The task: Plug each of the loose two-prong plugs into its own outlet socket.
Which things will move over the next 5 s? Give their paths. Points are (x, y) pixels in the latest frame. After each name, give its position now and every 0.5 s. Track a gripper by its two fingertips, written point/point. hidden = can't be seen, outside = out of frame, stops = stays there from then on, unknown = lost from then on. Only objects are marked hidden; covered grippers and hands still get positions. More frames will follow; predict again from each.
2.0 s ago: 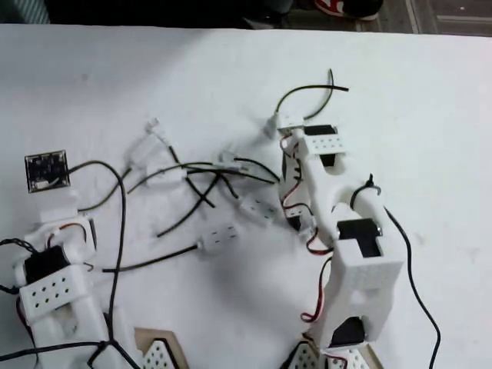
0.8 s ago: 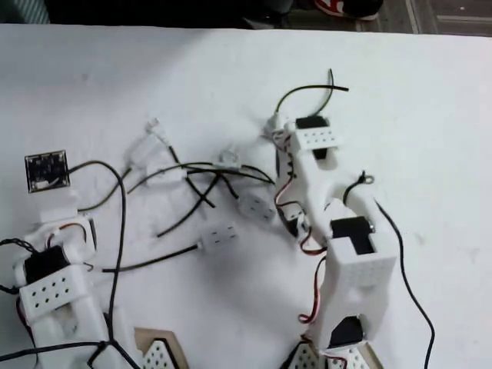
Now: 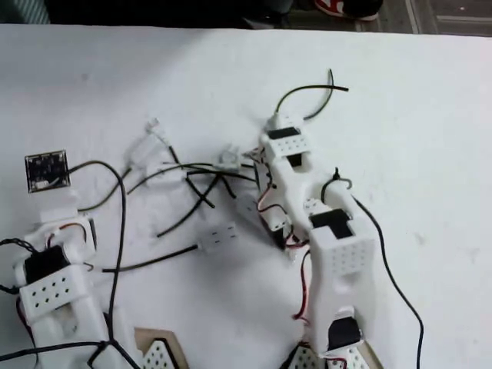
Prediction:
white two-prong plug with cord: (273, 197) (270, 202) (269, 224) (253, 227) (241, 230) (230, 241) (222, 248) (220, 246) (221, 237) (227, 224) (234, 220)
left gripper: (78, 221)/(90, 218) (78, 221)/(90, 218) (100, 211)/(112, 210) (131, 196)/(143, 197) (164, 191)/(175, 194) (198, 192)/(207, 198) (221, 196)/(228, 204) (179, 204)/(188, 211) (104, 215)/(115, 218) (90, 226)/(101, 226) (86, 228)/(98, 227)
right gripper: (267, 202)/(280, 196) (264, 208)/(277, 201) (262, 231)/(275, 222) (243, 231)/(259, 223) (229, 230)/(247, 223) (218, 241)/(237, 233) (210, 249)/(230, 240) (206, 248)/(227, 238) (208, 235)/(228, 228) (217, 225)/(234, 220) (226, 224)/(240, 217)

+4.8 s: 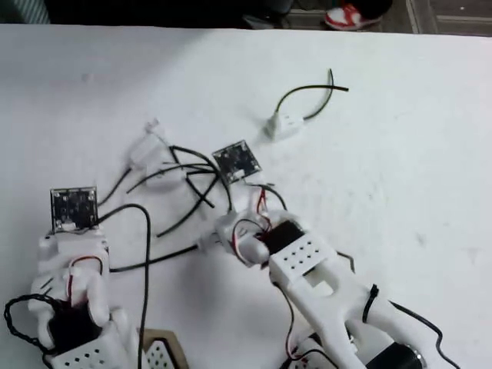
white two-prong plug with cord: (233, 221) (235, 222) (232, 228) (232, 230) (231, 233) (231, 237) (228, 235) (227, 233) (229, 236) (226, 236) (224, 236)
white outlet socket with cord: (218, 238) (219, 239) (217, 244) (217, 244) (216, 247) (214, 249) (214, 250) (213, 251) stops
right gripper: (224, 224)/(239, 218) (226, 225)/(241, 218) (223, 228)/(239, 224) (223, 230)/(239, 225) (222, 235)/(238, 229) (221, 239)/(237, 232) (218, 237)/(235, 230) (216, 234)/(234, 228) (219, 239)/(236, 231) (218, 241)/(233, 232) (218, 241)/(231, 232)

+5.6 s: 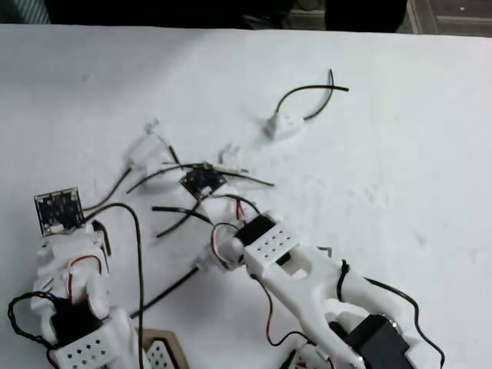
white two-prong plug with cord: (222, 236) (224, 239) (225, 242) (224, 244) (224, 244) (224, 244) (226, 234) (248, 180) (298, 128) (321, 126) (324, 145)
white outlet socket with cord: (214, 254) (215, 256) (215, 257) (215, 257) (215, 257) (214, 256) (216, 246) (237, 191) (284, 139) (308, 141) (311, 157)
left gripper: (81, 224)/(95, 222) (105, 218)/(117, 217) (122, 216)/(134, 216) (126, 218)/(138, 219) (126, 218)/(138, 219) (126, 218)/(138, 219) (126, 218)/(139, 219) (127, 219)/(139, 220) (127, 219)/(139, 220) (127, 219)/(139, 220) (120, 218)/(132, 218)
right gripper: (216, 241)/(230, 232) (221, 254)/(234, 235) (230, 261)/(241, 235) (233, 259)/(243, 232) (222, 263)/(230, 237) (220, 262)/(228, 239) (222, 251)/(230, 230) (242, 199)/(251, 177) (289, 148)/(298, 125) (308, 140)/(321, 119) (288, 145)/(308, 130)

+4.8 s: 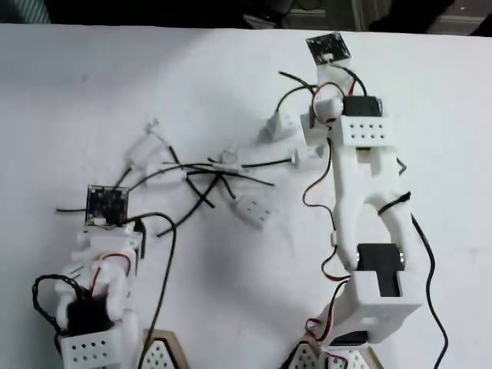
white outlet socket with cord: (251, 211) (251, 211) (251, 211) (251, 211) (251, 211) (251, 211) (252, 201) (239, 222) (225, 242) (214, 248) (206, 236)
left gripper: (127, 219)/(139, 220) (109, 216)/(121, 215) (109, 216)/(121, 215) (109, 216)/(121, 215) (110, 218)/(122, 217) (110, 218)/(122, 217) (110, 218)/(122, 217) (97, 218)/(109, 217) (83, 219)/(96, 217) (75, 220)/(88, 217) (75, 220)/(88, 217)
right gripper: (306, 139)/(325, 124) (262, 155)/(282, 139) (221, 178)/(242, 162) (201, 194)/(222, 178) (217, 199)/(238, 183) (231, 207)/(253, 193) (242, 210)/(259, 195) (236, 232)/(241, 214) (229, 254)/(224, 234) (222, 262)/(209, 240) (212, 249)/(200, 226)

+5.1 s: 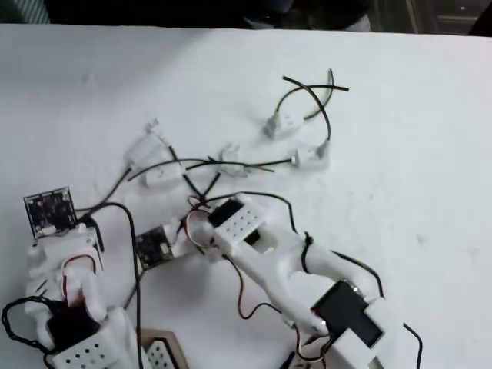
white two-prong plug with cord: (232, 168) (232, 168) (232, 168) (232, 168) (231, 168) (229, 166) (226, 165) (230, 151) (238, 135) (251, 160) (238, 191)
white outlet socket with cord: (165, 175) (165, 175) (165, 175) (165, 175) (165, 175) (165, 176) (167, 177) (176, 178) (190, 180) (194, 180) (195, 180)
right gripper: (211, 246)/(198, 223) (212, 241)/(202, 216) (219, 213)/(219, 189) (226, 174)/(237, 155) (222, 166)/(237, 153) (219, 169)/(232, 159) (219, 169)/(230, 160) (223, 156)/(235, 147) (231, 139)/(245, 131) (243, 166)/(258, 157) (228, 199)/(245, 190)

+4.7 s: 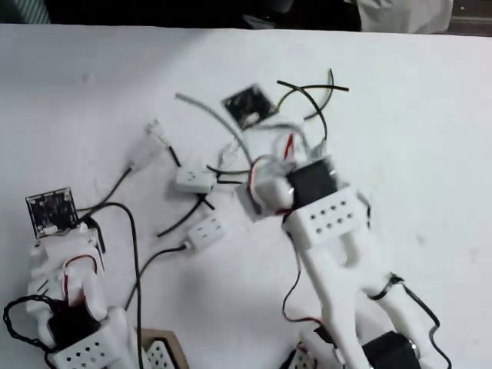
white two-prong plug with cord: (256, 174) (225, 203) (219, 200) (211, 204) (210, 206) (213, 219) (217, 236) (221, 253) (219, 237) (218, 220) (217, 211)
left gripper: (77, 221)/(89, 218) (77, 221)/(89, 218) (77, 221)/(89, 218) (77, 221)/(89, 218) (82, 214)/(96, 211) (114, 207)/(132, 207) (152, 199)/(175, 204) (191, 191)/(218, 201) (146, 189)/(174, 191) (102, 186)/(130, 182) (75, 184)/(104, 176)
right gripper: (248, 181)/(263, 171) (215, 211)/(233, 202) (209, 205)/(226, 199) (202, 208)/(220, 202) (201, 209)/(219, 204) (201, 220)/(219, 211) (201, 234)/(218, 221) (201, 248)/(218, 231) (202, 235)/(219, 222) (203, 222)/(221, 213) (204, 214)/(222, 208)

